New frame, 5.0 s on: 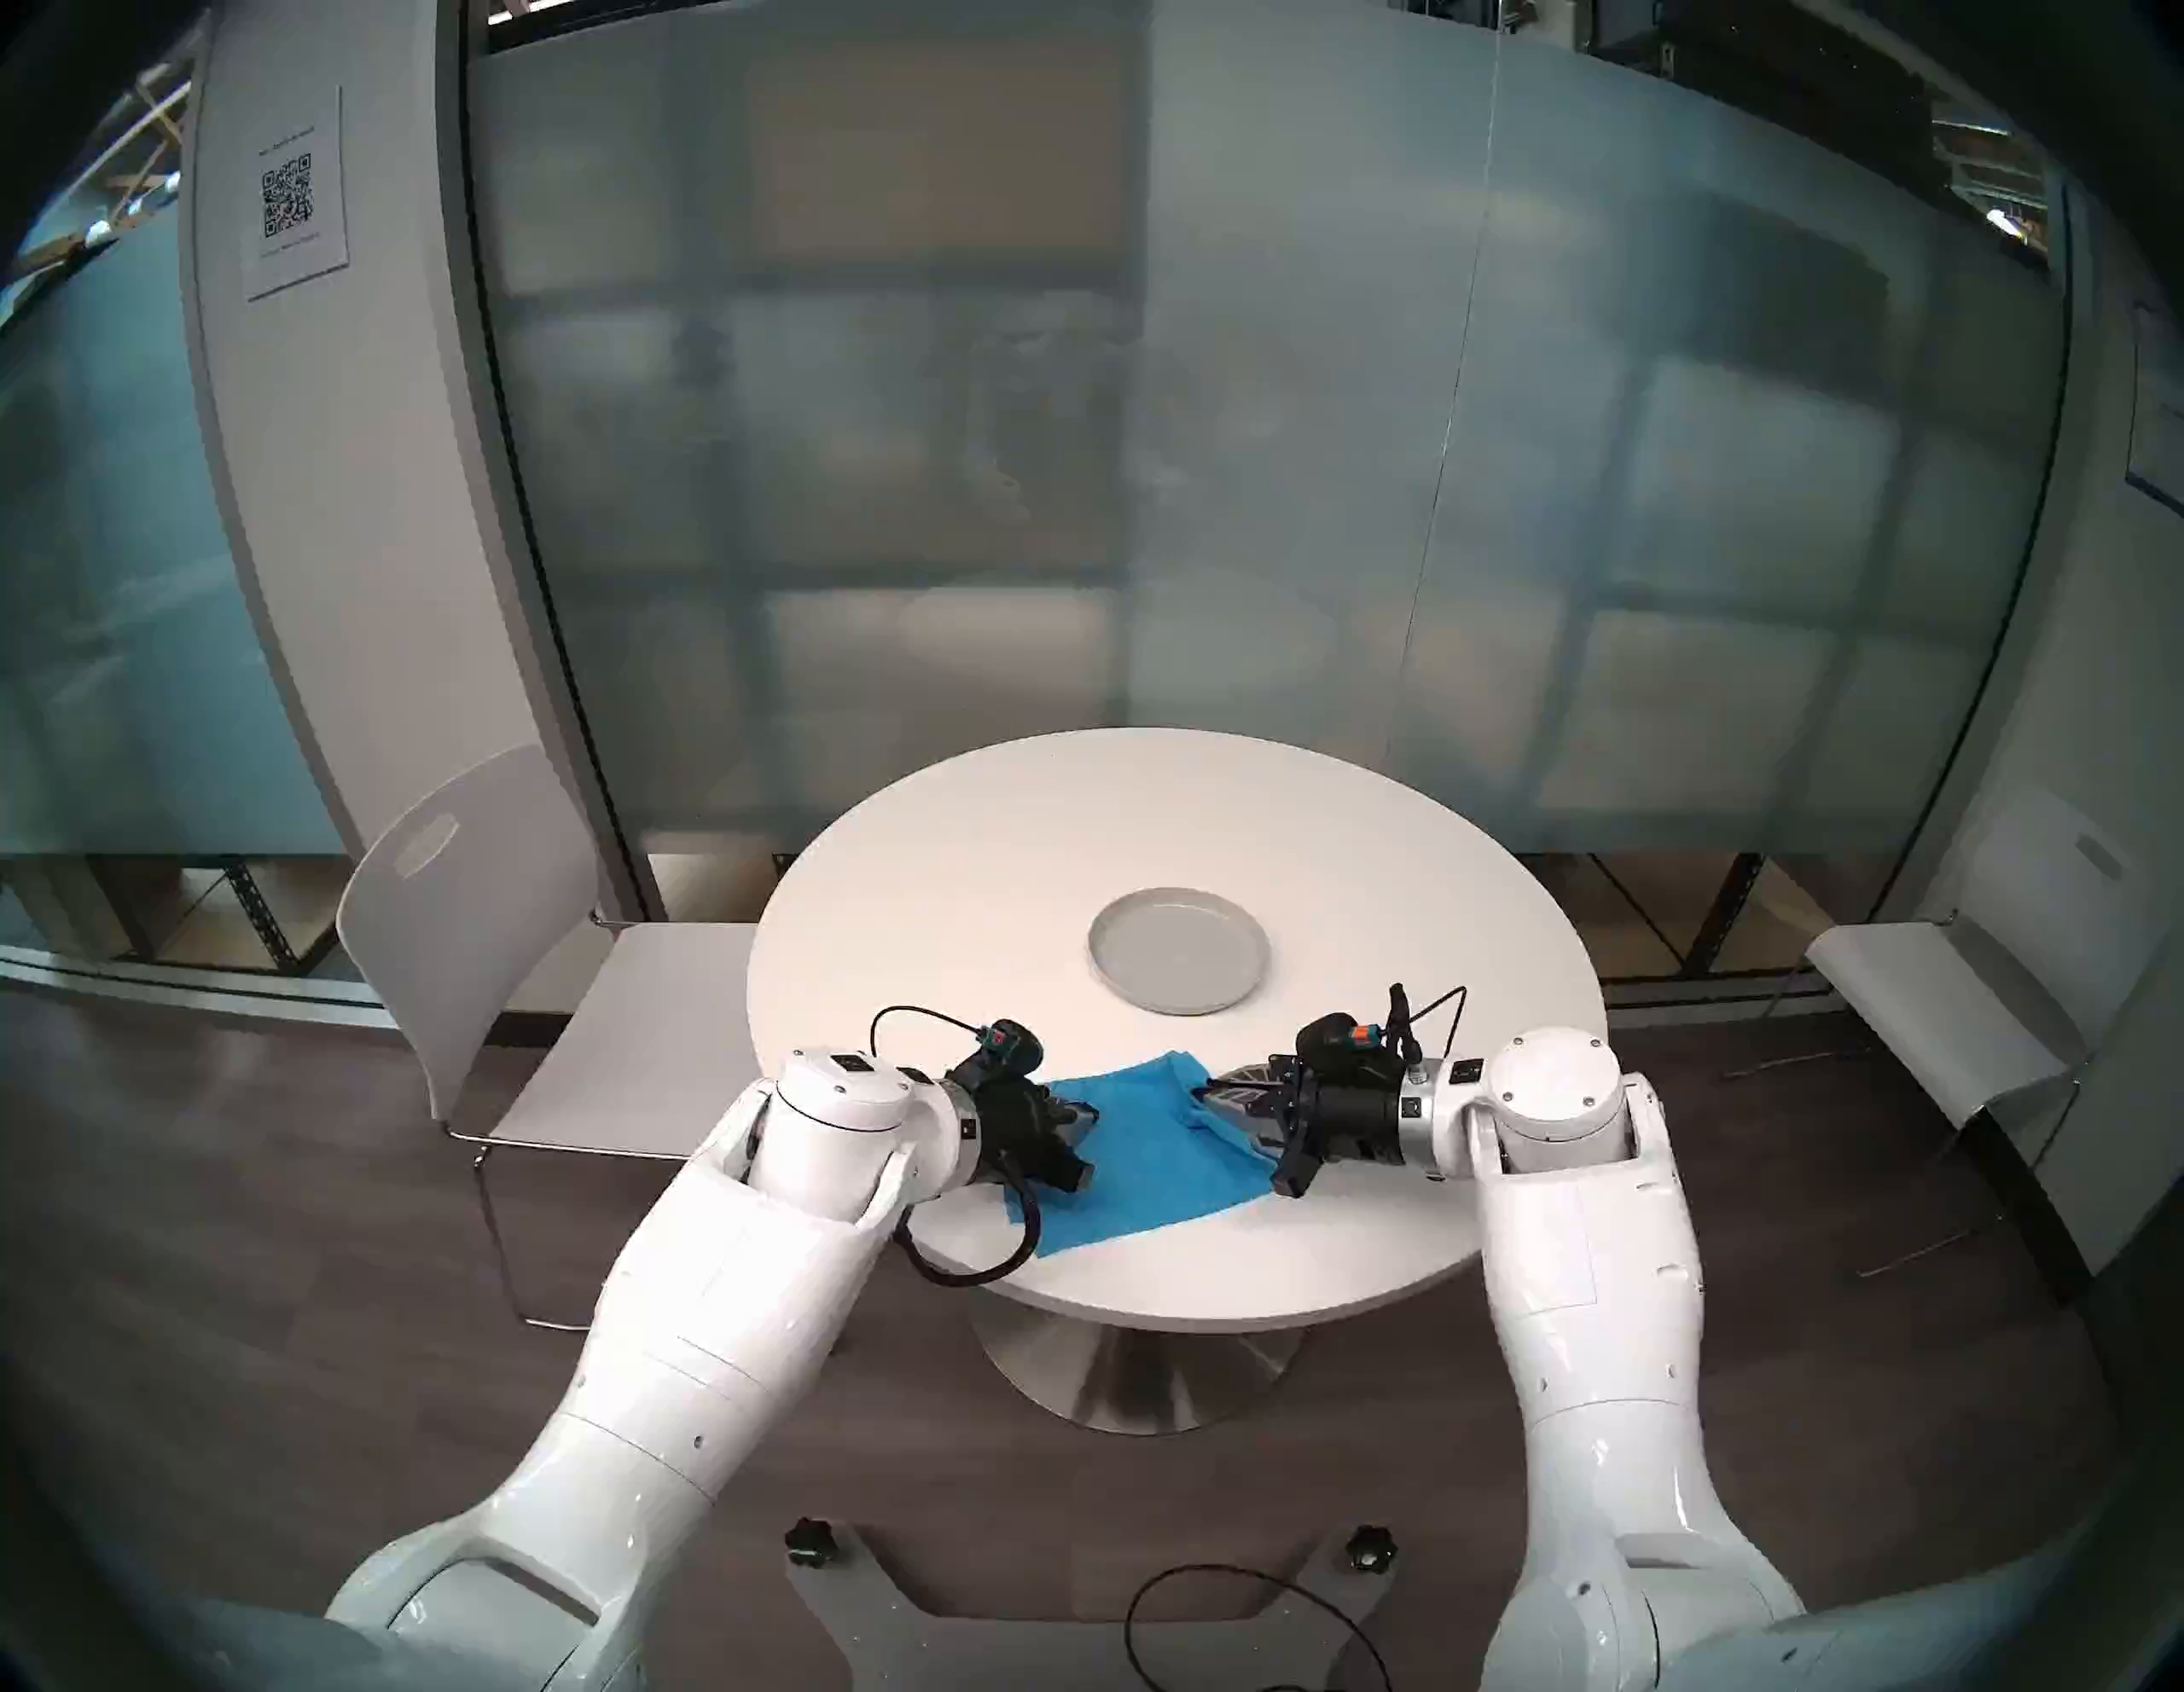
robot's left gripper: (1093, 1110)/(1096, 1112) (1093, 1108)/(1095, 1110) (1093, 1107)/(1096, 1108) (1094, 1107)/(1097, 1108) (1093, 1110)/(1095, 1112) (1091, 1112)/(1094, 1114) (1087, 1110)/(1089, 1111) (1086, 1089)/(1088, 1091) (1082, 1077)/(1085, 1078) (1049, 1087)/(1051, 1088) (1039, 1134)/(1042, 1136)
robot's right gripper: (1207, 1085)/(1201, 1096) (1164, 1081)/(1158, 1093) (1124, 1092)/(1119, 1103) (1111, 1112)/(1106, 1122) (1143, 1102)/(1139, 1110) (1142, 1124)/(1139, 1132) (1127, 1131)/(1125, 1137) (1127, 1126)/(1126, 1129) (1128, 1126)/(1127, 1129) (1138, 1124)/(1137, 1127) (1145, 1117)/(1144, 1121)

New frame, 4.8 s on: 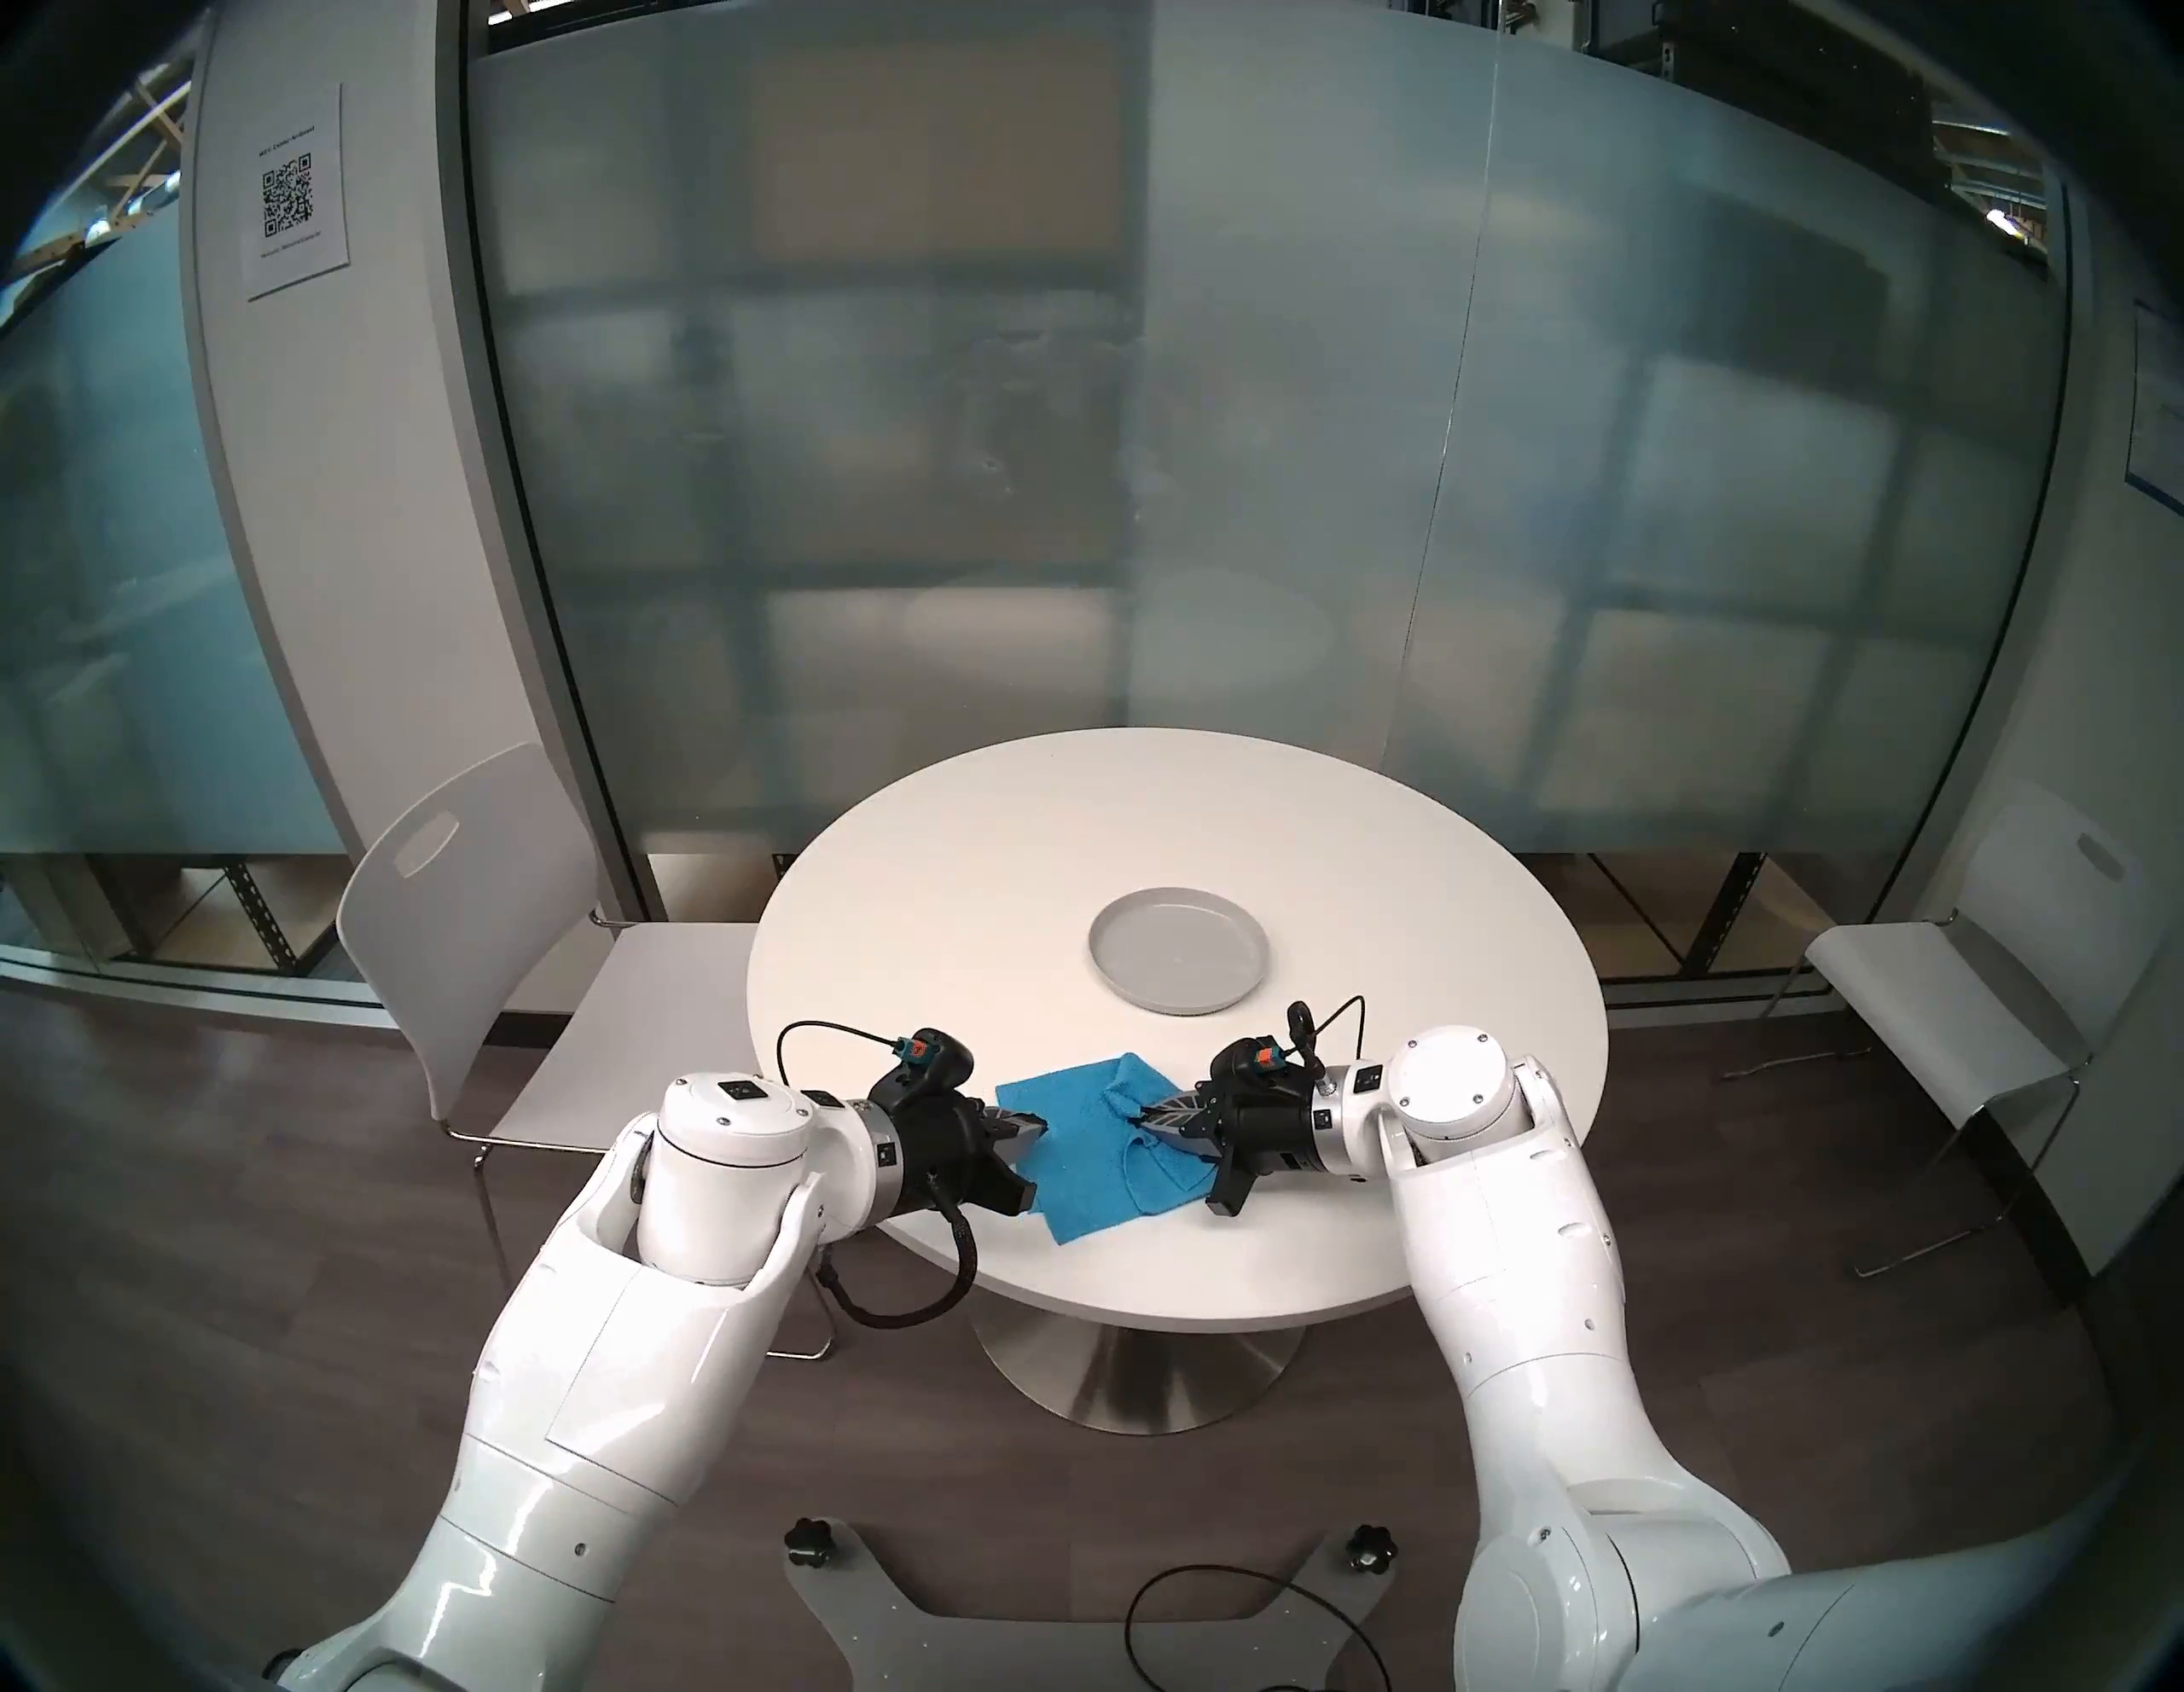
robot's right gripper: (1142, 1119)/(1140, 1122) (1149, 1115)/(1147, 1118) (1154, 1115)/(1153, 1118) (1153, 1114)/(1152, 1117) (1135, 1094)/(1134, 1097) (1095, 1087)/(1094, 1090) (1059, 1098)/(1058, 1100) (1039, 1097)/(1038, 1100) (1036, 1084)/(1030, 1106) (1045, 1098)/(1038, 1125) (1046, 1106)/(1040, 1132)

